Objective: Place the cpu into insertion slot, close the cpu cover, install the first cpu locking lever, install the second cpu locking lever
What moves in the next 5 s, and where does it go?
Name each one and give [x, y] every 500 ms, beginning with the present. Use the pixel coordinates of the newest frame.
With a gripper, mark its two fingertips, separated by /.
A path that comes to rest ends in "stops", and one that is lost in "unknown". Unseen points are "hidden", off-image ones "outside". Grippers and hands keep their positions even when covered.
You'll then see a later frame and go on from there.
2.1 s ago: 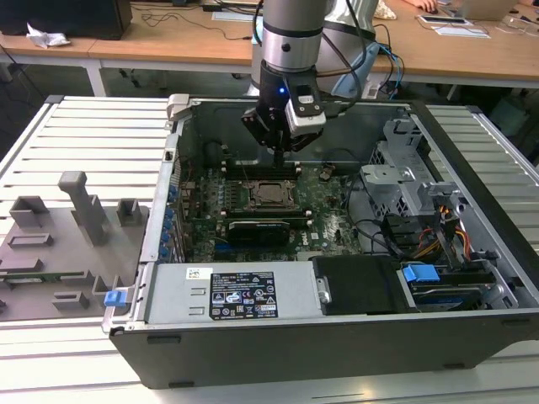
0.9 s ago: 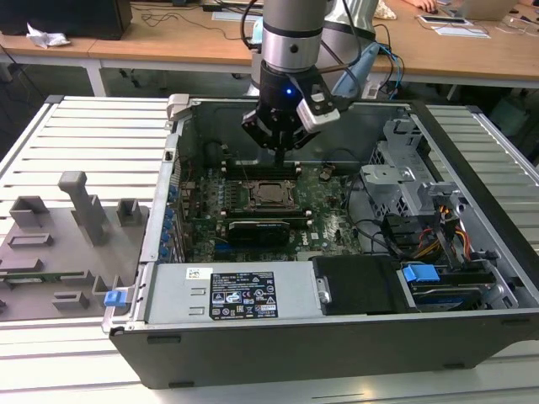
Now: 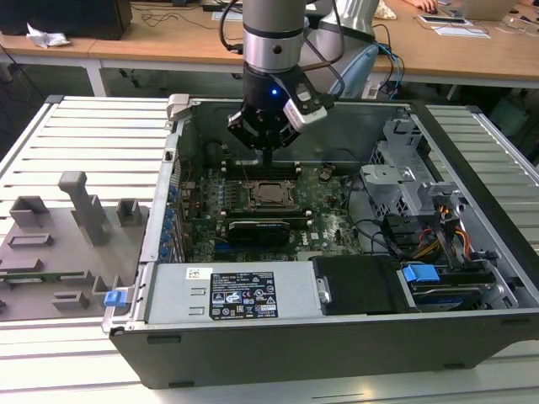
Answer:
metal cpu locking lever: [243, 169] [243, 169] [243, 169] [243, 169] [243, 169] [243, 169] [243, 169] [246, 168] [248, 167] [248, 167] [260, 172]
gripper: [265, 165]/[265, 165] [259, 165]/[259, 165] [244, 167]/[244, 167] [236, 167]/[235, 167] [231, 166]/[231, 166] [231, 162]/[230, 162] [231, 161]/[231, 161] [237, 161]/[237, 161] [241, 161]/[241, 161] [242, 161]/[242, 161] [248, 161]/[247, 161]

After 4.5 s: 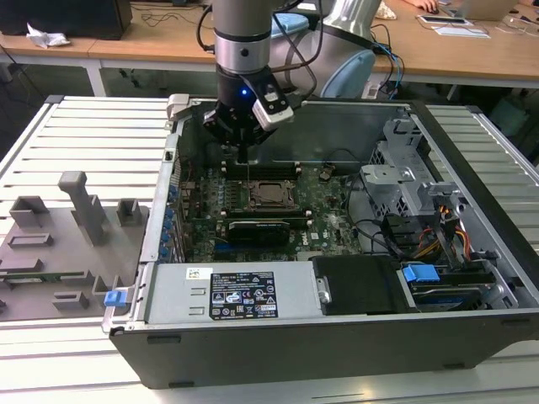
metal cpu locking lever: [248, 167] [260, 172] [266, 174] stops
gripper: [242, 161]/[242, 161] [248, 161]/[247, 161] [259, 162]/[259, 162] [260, 163]/[260, 163] [261, 163]/[261, 163] [261, 163]/[261, 163] [262, 163]/[261, 163] [262, 163]/[262, 163] [264, 164]/[264, 164] [266, 166]/[266, 166] [269, 168]/[269, 168]

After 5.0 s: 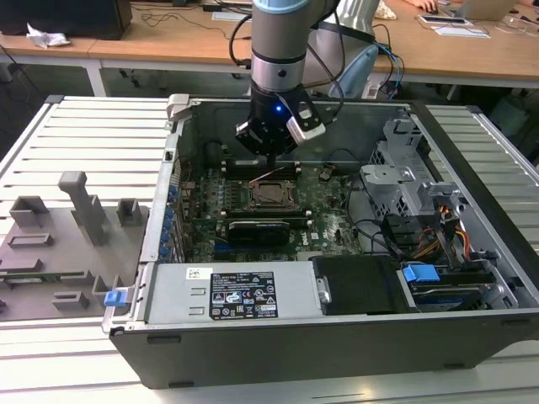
gripper: [269, 168]/[269, 168] [270, 169]/[270, 169] [272, 169]/[271, 169] [273, 170]/[273, 171] [275, 172]/[275, 172] [277, 173]/[276, 173] stops

